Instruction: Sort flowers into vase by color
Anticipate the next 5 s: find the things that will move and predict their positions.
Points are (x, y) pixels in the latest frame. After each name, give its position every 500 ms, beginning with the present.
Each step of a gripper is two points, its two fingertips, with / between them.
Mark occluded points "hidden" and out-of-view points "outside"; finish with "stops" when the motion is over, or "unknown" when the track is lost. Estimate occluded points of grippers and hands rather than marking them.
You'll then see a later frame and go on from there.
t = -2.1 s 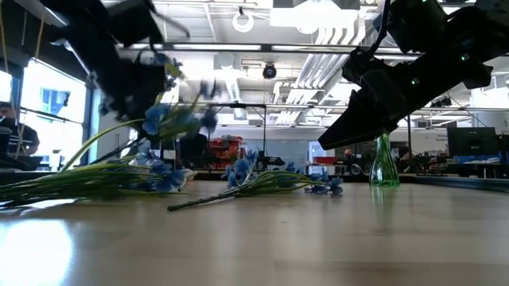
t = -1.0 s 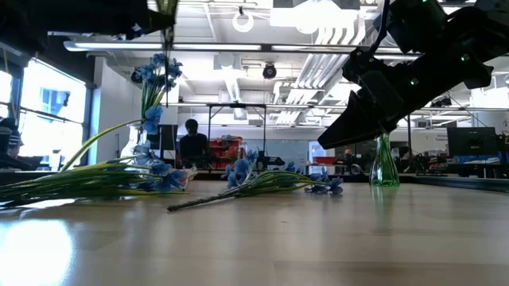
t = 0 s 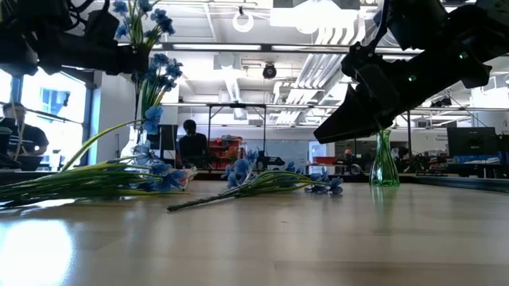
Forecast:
blue flower bunch: (142, 51) (142, 73) (135, 84) (130, 91) stops
blue flower bunch: (264, 183) (264, 183) (264, 183) (264, 183) (264, 183) (264, 183) (264, 183) (264, 183) (264, 185) (300, 121) (328, 65)
robot's left gripper: (146, 64)/(146, 64) (141, 83)/(151, 84) (125, 81)/(137, 81) (111, 66)/(124, 60) (129, 8)/outside (195, 20)/(198, 3) (134, 85)/(137, 72) (226, 154)/(237, 152) (242, 197)/(251, 197) (259, 163)/(259, 163) (321, 64)/(322, 64)
robot's right gripper: (315, 136)/(319, 141) (315, 136)/(319, 141) (315, 136)/(319, 141) (315, 136)/(319, 141) (315, 136)/(319, 141) (315, 136)/(319, 141) (318, 141)/(324, 148) (374, 165)/(377, 171) (378, 154)/(378, 160) (415, 171)/(401, 177) (356, 98)/(350, 108)

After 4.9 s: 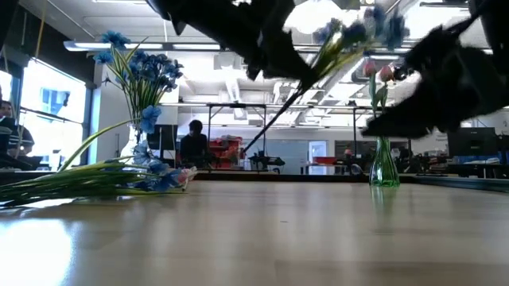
blue flower bunch: (329, 70) (324, 48) (288, 126) (281, 145) (274, 165) (269, 181) stops
pink tulip: (135, 180) (135, 180) (135, 180) (135, 180) (135, 180) (135, 180) (135, 180) (135, 180) (160, 159) (218, 97) (256, 47)
robot's left gripper: (315, 75)/(315, 75) (329, 43)/(329, 43) (273, 131)/(273, 131) (270, 170)/(271, 170) (236, 126)/(241, 121) (111, 144)/(114, 144) (100, 159)/(105, 163) (113, 181)/(115, 183) (147, 168)/(147, 168) (227, 91)/(227, 91) (274, 21)/(274, 21)
robot's right gripper: (367, 125)/(362, 134) (329, 56)/(329, 66) (371, 142)/(369, 144) (384, 142)/(382, 146) (381, 138)/(380, 143) (376, 134)/(377, 139) (376, 134)/(376, 138) (376, 133)/(376, 138) (376, 133)/(376, 137) (361, 100)/(355, 104) (345, 20)/(338, 37)

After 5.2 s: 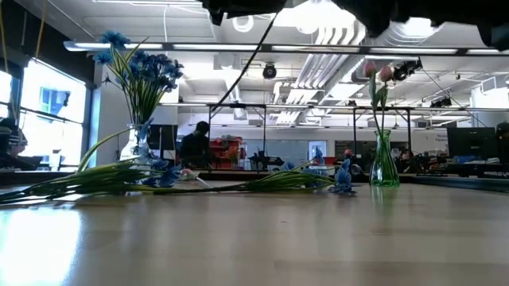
pink tulip: (264, 35) (278, 38) (279, 40) (280, 41) (383, 33) (375, 57) (376, 78) (371, 92) (371, 104) (371, 116) (370, 118)
robot's left gripper: (282, 7)/(282, 7) (295, 8)/(295, 8) (296, 5)/(296, 5) (283, 37)/(288, 34) (277, 49)/(283, 45) (276, 49)/(283, 45) (276, 49)/(283, 45) (276, 49)/(283, 45) (277, 47)/(283, 43) (277, 47)/(283, 43) (268, 55)/(275, 51)
robot's right gripper: outside outside outside (312, 11)/(312, 11) (377, 17)/(377, 17) (371, 30)/(371, 30) (372, 45)/(372, 45) (365, 63)/(366, 63) (371, 62)/(382, 59) (366, 41)/(378, 45) (367, 29)/(374, 39)

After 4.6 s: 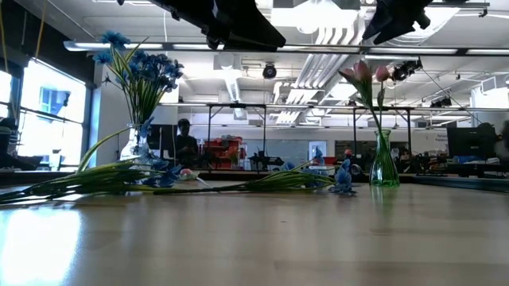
blue flower bunch: (92, 177) (92, 177) (92, 177) (92, 177) (92, 177) (114, 153) (169, 91) (224, 30) (195, 20) (148, 33) (151, 47)
robot's left gripper: (277, 47)/(283, 43) (264, 65)/(271, 62) (171, 107)/(174, 103) (24, 131)/(28, 125) (57, 179)/(72, 175) (45, 201)/(49, 202) (148, 147)/(148, 147) (226, 44)/(226, 44) (198, 32)/(198, 32) (152, 42)/(152, 42) (153, 52)/(153, 52)
robot's right gripper: (364, 39)/(375, 43) (370, 26)/(374, 39) (365, 73)/(369, 76) (366, 116)/(368, 107) (362, 111)/(365, 102) (362, 111)/(364, 103) (354, 111)/(360, 102) (341, 134)/(348, 128) (340, 133)/(347, 127) (340, 132)/(346, 127) (337, 130)/(344, 124)

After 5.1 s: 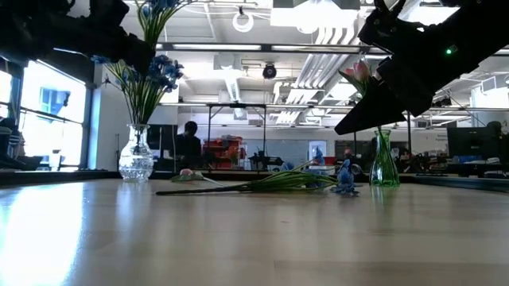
blue flower bunch: (152, 49) (151, 65) (149, 75) (146, 81) (143, 75) (145, 86) (145, 92) (144, 93) (143, 93) (140, 92) (138, 90)
robot's left gripper: (155, 52)/(155, 52) (154, 67)/(154, 67) (151, 77)/(152, 77) (145, 77)/(153, 79) (138, 64)/(145, 63) (142, 69)/(143, 69) (143, 91)/(149, 90) (140, 57)/(152, 50) (143, 71)/(154, 66) (154, 57)/(164, 48) (163, 55)/(175, 41)

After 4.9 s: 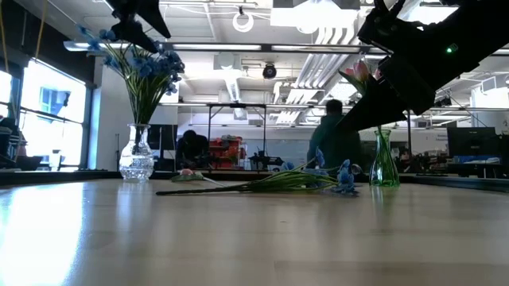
robot's left gripper: (157, 53)/(169, 40) (189, 54)/(200, 36) (191, 10)/outside (151, 1)/outside (138, 7)/(140, 3) outside (219, 47)/(220, 44) (222, 151)/(234, 155) (207, 175)/(225, 183) (193, 184)/(208, 193) (164, 187)/(170, 193)
robot's right gripper: (337, 130)/(342, 125) (337, 130)/(342, 125) (335, 128)/(341, 123) (334, 126)/(340, 122) (334, 126)/(340, 122) (334, 127)/(339, 122) (386, 124)/(382, 122) (380, 117)/(378, 115) (377, 115)/(377, 114) stops

